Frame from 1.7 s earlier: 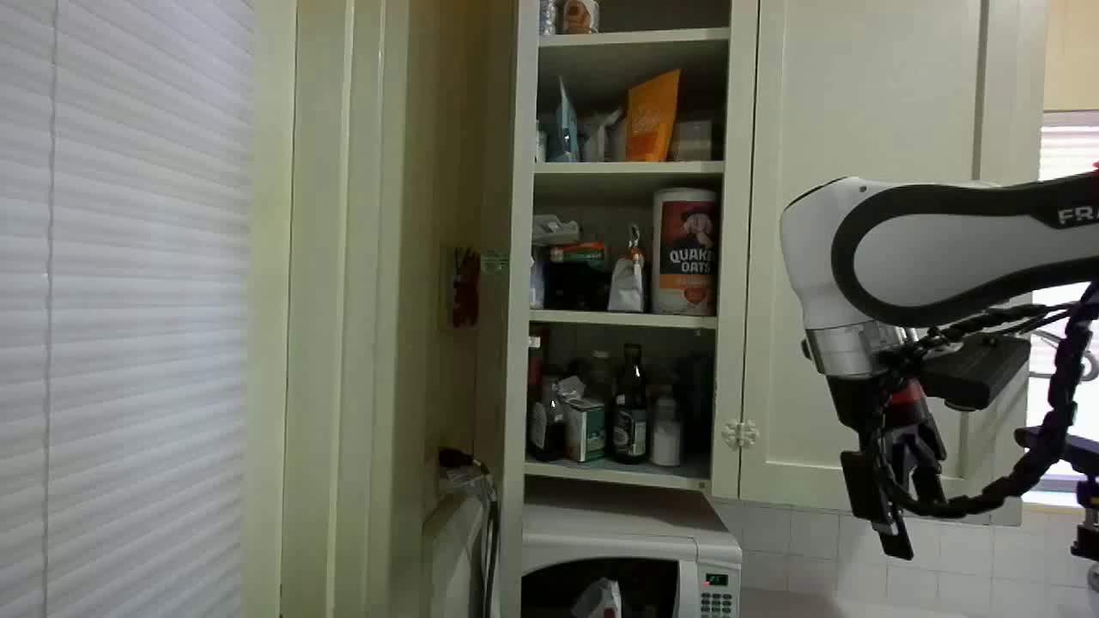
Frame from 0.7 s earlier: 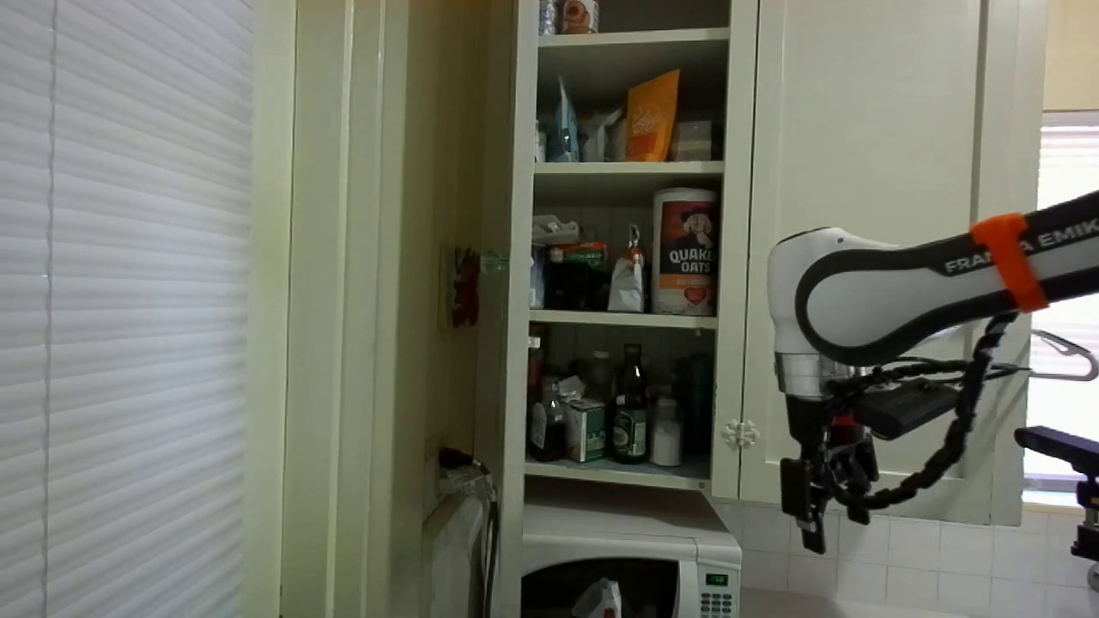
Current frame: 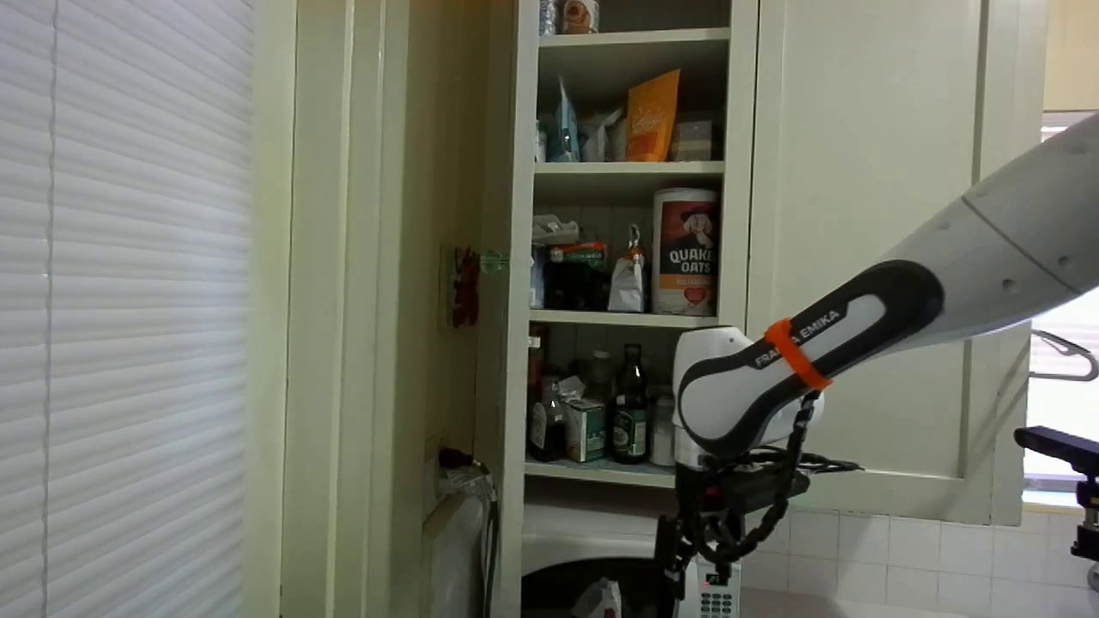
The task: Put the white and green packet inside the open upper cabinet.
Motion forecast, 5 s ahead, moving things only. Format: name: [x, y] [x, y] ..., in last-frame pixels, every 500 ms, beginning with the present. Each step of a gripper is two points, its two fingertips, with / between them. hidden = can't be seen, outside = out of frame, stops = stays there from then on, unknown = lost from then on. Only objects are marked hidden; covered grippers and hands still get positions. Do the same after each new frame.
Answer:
gripper: [723, 574]/[681, 595] [684, 588]/[641, 609] [676, 584]/[632, 603] [670, 601]/[622, 612] [666, 605]/[618, 614] outside outside outside outside outside outside

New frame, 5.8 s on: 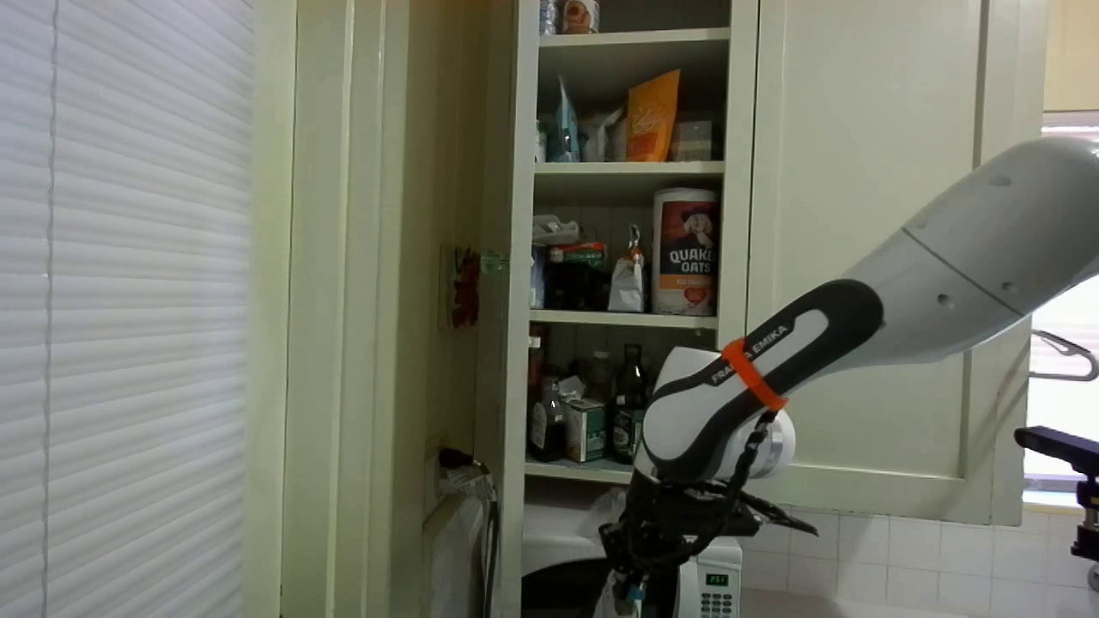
white and green packet: [615, 565] [615, 462] [617, 364] [623, 299] [630, 255] [644, 169] [658, 84] [651, 76] [642, 80] [633, 90] [625, 111]
gripper: [628, 594]/[621, 594] [631, 485]/[624, 485] [620, 368]/[614, 369] [628, 332]/[621, 332] [629, 259]/[622, 259] [624, 130]/[617, 130] [664, 83]/[657, 83] [643, 94]/[636, 94] [640, 101]/[634, 100] [641, 97]/[634, 96] [632, 123]/[626, 122]

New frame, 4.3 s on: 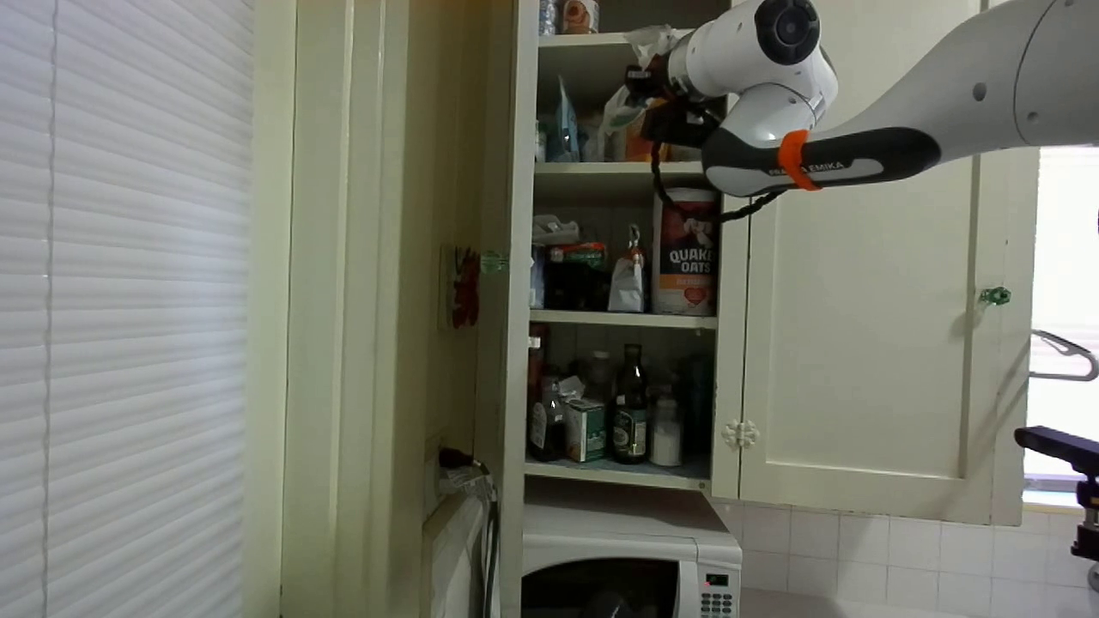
white and green packet: [635, 81] [628, 107] [618, 118] [614, 122] [610, 125] [606, 128] [606, 130] [606, 133] stops
gripper: [641, 95]/[635, 94] [636, 116]/[629, 114] [630, 133]/[624, 131] [621, 138]/[615, 135] [607, 146]/[602, 142] [607, 146]/[602, 142] [608, 153]/[603, 149] [607, 159]/[599, 151] [617, 156]/[589, 128] [637, 149]/[599, 120] [642, 162]/[599, 135]

